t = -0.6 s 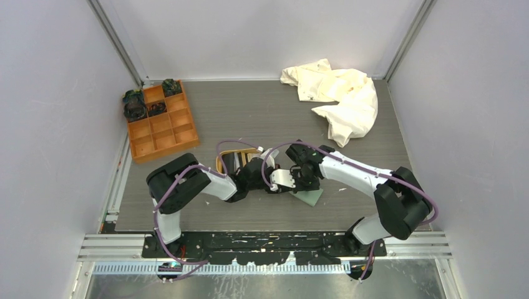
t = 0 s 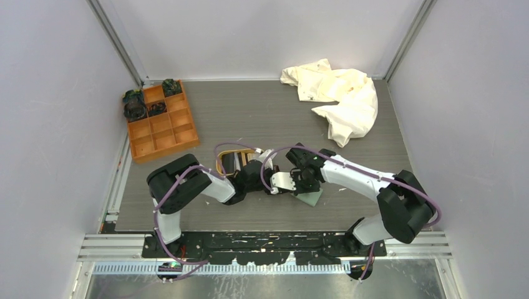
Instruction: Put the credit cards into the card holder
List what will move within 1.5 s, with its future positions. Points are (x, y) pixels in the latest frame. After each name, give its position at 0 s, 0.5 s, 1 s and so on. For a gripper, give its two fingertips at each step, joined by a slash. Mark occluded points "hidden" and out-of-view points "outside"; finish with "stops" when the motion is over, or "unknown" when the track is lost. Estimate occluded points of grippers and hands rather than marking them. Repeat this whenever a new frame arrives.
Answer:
robot's left gripper: (292, 188)/(293, 188) (281, 178)/(287, 179) (234, 154)/(253, 165) (217, 157)/(237, 168)
robot's right gripper: (309, 192)/(309, 191) (312, 181)/(321, 159) (314, 122)/(338, 112) (311, 114)/(336, 108)

